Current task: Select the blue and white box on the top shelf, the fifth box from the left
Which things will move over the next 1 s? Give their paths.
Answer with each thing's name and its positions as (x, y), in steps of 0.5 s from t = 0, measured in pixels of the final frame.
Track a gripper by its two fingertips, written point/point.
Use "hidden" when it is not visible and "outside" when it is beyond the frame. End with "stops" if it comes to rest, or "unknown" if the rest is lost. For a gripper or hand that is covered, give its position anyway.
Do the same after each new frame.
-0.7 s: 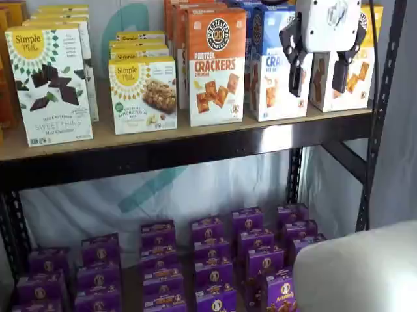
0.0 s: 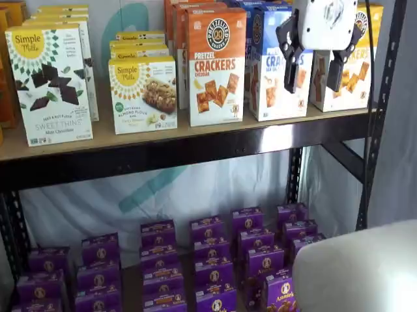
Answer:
robot gripper: (291, 92)/(334, 90) (285, 78)/(325, 75) (281, 66)/(320, 62)

